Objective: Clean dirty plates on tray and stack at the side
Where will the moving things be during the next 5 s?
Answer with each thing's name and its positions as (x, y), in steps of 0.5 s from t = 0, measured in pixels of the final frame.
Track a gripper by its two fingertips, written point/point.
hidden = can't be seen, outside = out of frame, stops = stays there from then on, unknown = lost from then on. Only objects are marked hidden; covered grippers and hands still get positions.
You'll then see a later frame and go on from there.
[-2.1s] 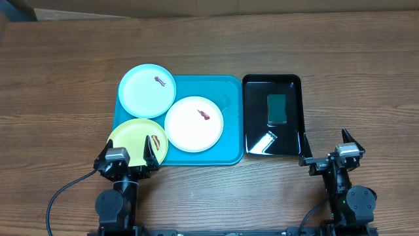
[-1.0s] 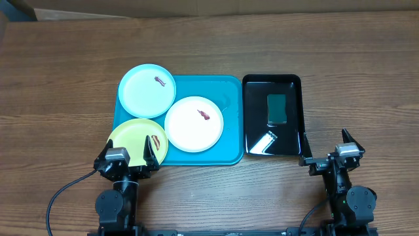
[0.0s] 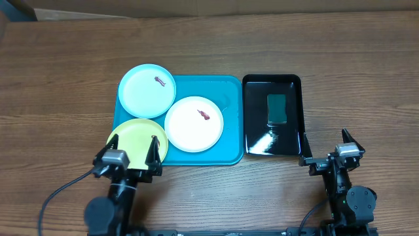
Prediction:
white plate: (194, 124) (194, 124) (194, 124) (194, 124) (195, 123) (197, 123) (197, 123) (198, 121) (201, 118) (203, 115) (204, 112)
robot's left gripper: (118, 135)/(153, 137) (114, 128)/(152, 127) (157, 112)/(159, 111) (159, 125)/(167, 124) (162, 129)/(169, 128) (161, 131)/(168, 130) (167, 116)/(174, 115) (165, 118)/(172, 118) (167, 119)/(171, 119) (172, 118)/(172, 118) (173, 109)/(180, 109)

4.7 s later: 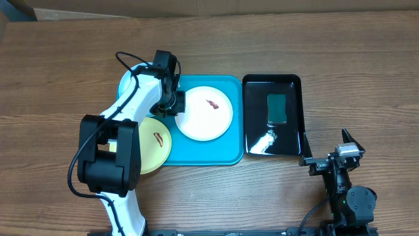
white plate: (204, 113) (205, 111) (208, 112) (211, 115) (212, 124) (207, 117) stops
robot's left gripper: (176, 112)/(176, 112) (176, 114)/(183, 114) (180, 125)/(192, 123) (183, 129)/(190, 127) (186, 130)/(186, 130) (176, 121)/(177, 121) stops
robot's right gripper: (305, 135)/(342, 130) (305, 135)/(342, 130) (305, 135)/(342, 130) (305, 135)/(342, 130) (305, 135)/(342, 130) (305, 135)/(342, 130) (305, 135)/(341, 131) (312, 115)/(350, 115) (285, 110)/(307, 112) (270, 105)/(292, 104) (269, 107)/(290, 106)

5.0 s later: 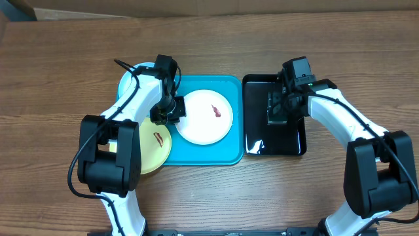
robot's right gripper: (269, 107)/(290, 106) (265, 109)/(286, 108) (266, 107)/(287, 106) (267, 110)/(286, 108) (267, 109)/(285, 108) (267, 109)/(285, 108) (276, 110)/(277, 110) (277, 106)/(277, 106) (273, 108)/(275, 108) (277, 108)/(277, 108) (274, 103)/(275, 103)

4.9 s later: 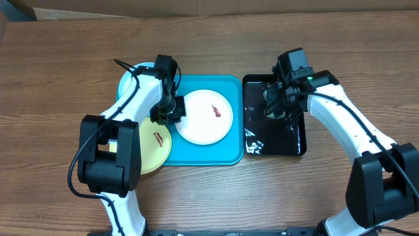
green sponge: (275, 104) (275, 104) (275, 104) (263, 105) (232, 108) (220, 110) (219, 110) (230, 105) (249, 96) (264, 94) (272, 102)
robot's right gripper: (275, 103)/(275, 103) (274, 103)/(274, 103) (277, 106)/(277, 106) (258, 92)/(258, 92) (223, 102)/(223, 102) (225, 107)/(225, 107) (221, 109)/(221, 109) (203, 117)/(203, 117) (225, 102)/(225, 102) (272, 95)/(272, 95) (277, 108)/(280, 108)

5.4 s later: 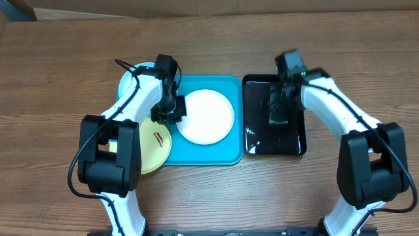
white plate: (205, 117) (206, 117) (208, 119) (208, 108) (208, 97) (219, 92) (241, 97) (259, 97) (277, 96) (279, 98) (283, 105)
robot's left gripper: (175, 122)/(179, 121) (178, 120)/(183, 119) (180, 124)/(181, 124) (179, 109)/(179, 109) (177, 96)/(177, 96) (190, 91)/(190, 91) (213, 89)/(213, 89) (231, 90)/(232, 90) (258, 92)/(258, 92) (263, 89)/(263, 89) (265, 94)/(265, 94)
robot's right gripper: (273, 101)/(289, 102) (291, 84)/(317, 90) (303, 85)/(332, 95) (303, 85)/(332, 95) (303, 85)/(332, 95) (303, 79)/(332, 89) (345, 75)/(372, 92) (354, 77)/(380, 95) stops

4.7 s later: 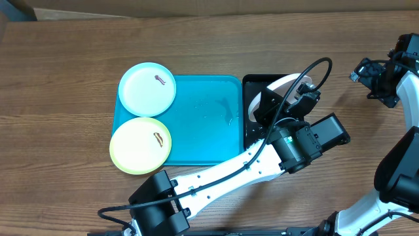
white plate: (280, 99) (285, 108) (217, 70) (106, 72) (54, 109) (74, 113) (78, 112) stops
robot's left gripper: (263, 89)/(263, 89) (263, 99)/(263, 99) (195, 72)/(195, 72) (82, 91)/(82, 91) (40, 135)/(40, 135) (59, 137)/(59, 136) (63, 115)/(69, 102) (109, 91)/(123, 84) (111, 86)/(120, 82) (117, 95)/(127, 91) (121, 97)/(126, 95)

